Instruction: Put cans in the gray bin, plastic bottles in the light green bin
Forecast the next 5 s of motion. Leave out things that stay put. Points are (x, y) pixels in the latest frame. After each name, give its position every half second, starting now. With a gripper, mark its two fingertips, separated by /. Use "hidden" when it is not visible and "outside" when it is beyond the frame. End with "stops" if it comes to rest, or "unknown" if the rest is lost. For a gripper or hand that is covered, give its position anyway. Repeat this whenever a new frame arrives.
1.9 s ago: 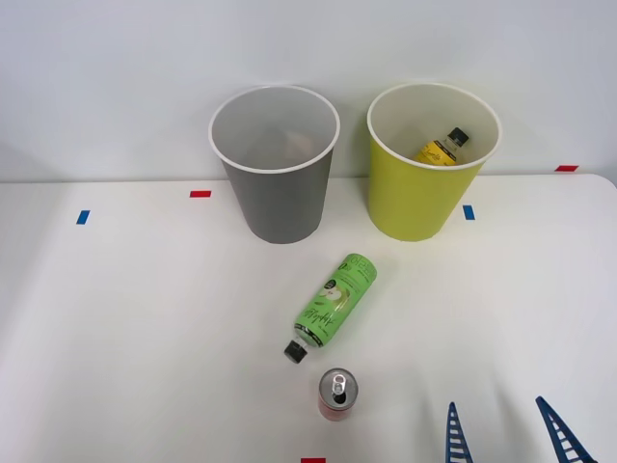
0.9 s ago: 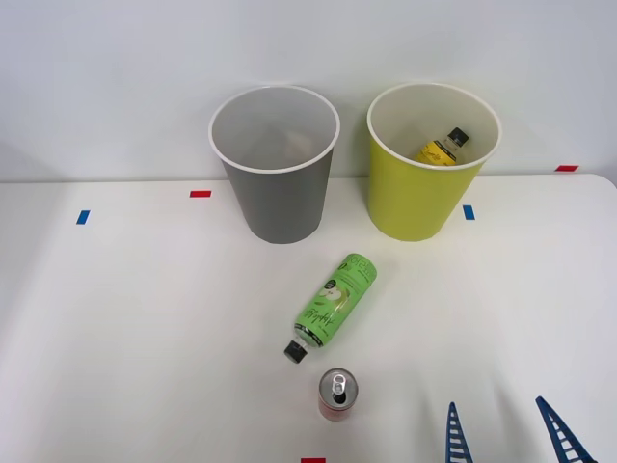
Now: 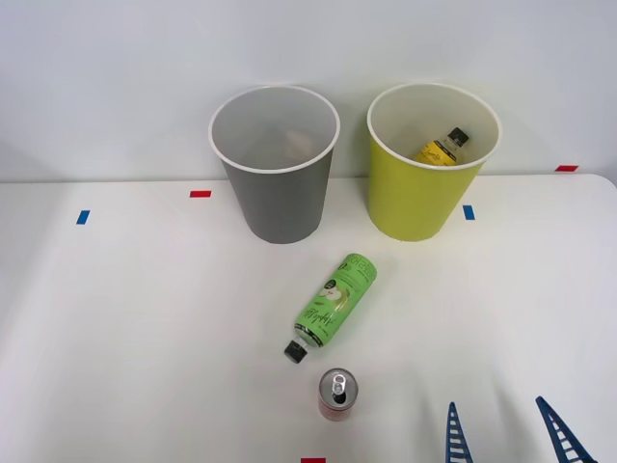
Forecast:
robot's right gripper: (456, 407)/(537, 402) (456, 407)/(537, 402) (456, 407)/(537, 402) (456, 407)/(537, 402) (456, 407)/(537, 402) (444, 424)/(520, 412) outside/(469, 422) outside/(442, 421) outside/(422, 407) (329, 429)/(382, 374) (310, 411)/(361, 356)

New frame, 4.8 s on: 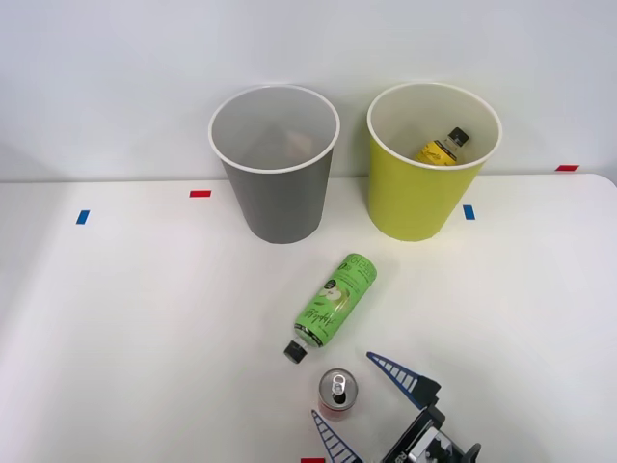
red soda can: (337, 395) (337, 395) (332, 391) (327, 388) (325, 384) (319, 317) (314, 251) (306, 182) (303, 85) (284, 62) (266, 62)
robot's right gripper: (318, 413)/(368, 359) (305, 408)/(355, 354) (291, 401)/(342, 349) (304, 377)/(317, 364) (310, 370)/(312, 369) (318, 332)/(319, 331) (322, 256)/(323, 254) (292, 160)/(294, 159) (289, 60)/(290, 60) (270, 21)/(272, 20) (243, 27)/(268, 20)

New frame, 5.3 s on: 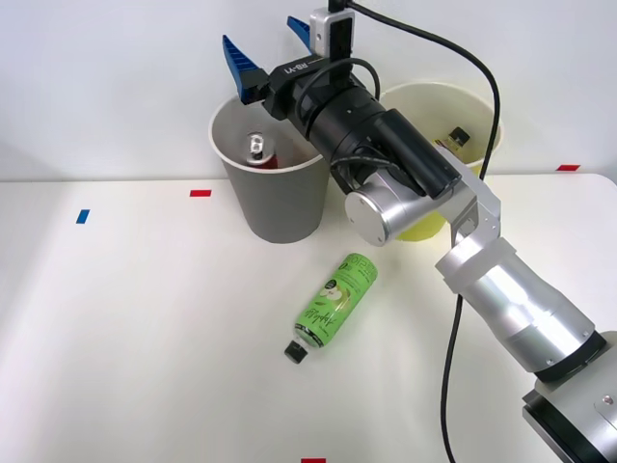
robot's right gripper: (229, 39)/(287, 22) (277, 94)/(340, 66) (365, 187)/(428, 158) (444, 266)/(510, 253) (483, 320)/(549, 325) (485, 325)/(555, 329) (466, 327)/(536, 331) (450, 377)/(523, 368) (449, 416)/(526, 408) (447, 432)/(524, 424) (448, 435)/(525, 427)

